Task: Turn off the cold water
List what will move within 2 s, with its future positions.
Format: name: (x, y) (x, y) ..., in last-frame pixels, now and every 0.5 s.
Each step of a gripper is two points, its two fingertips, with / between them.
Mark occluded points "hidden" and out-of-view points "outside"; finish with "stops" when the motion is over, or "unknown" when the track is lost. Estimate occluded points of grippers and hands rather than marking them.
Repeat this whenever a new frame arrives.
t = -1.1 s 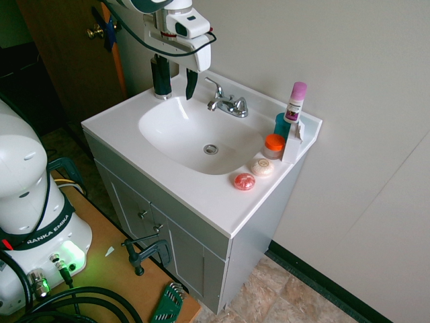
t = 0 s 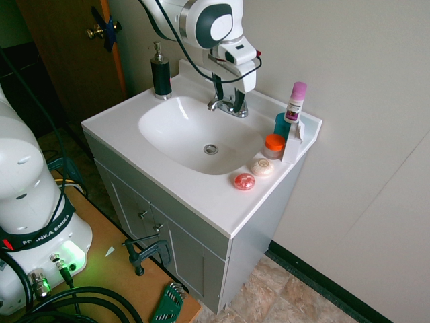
gripper: (236, 110)/(221, 98) (246, 111)/(231, 100) (252, 118)/(238, 106) (263, 123)/(249, 112) (267, 124)/(252, 113)

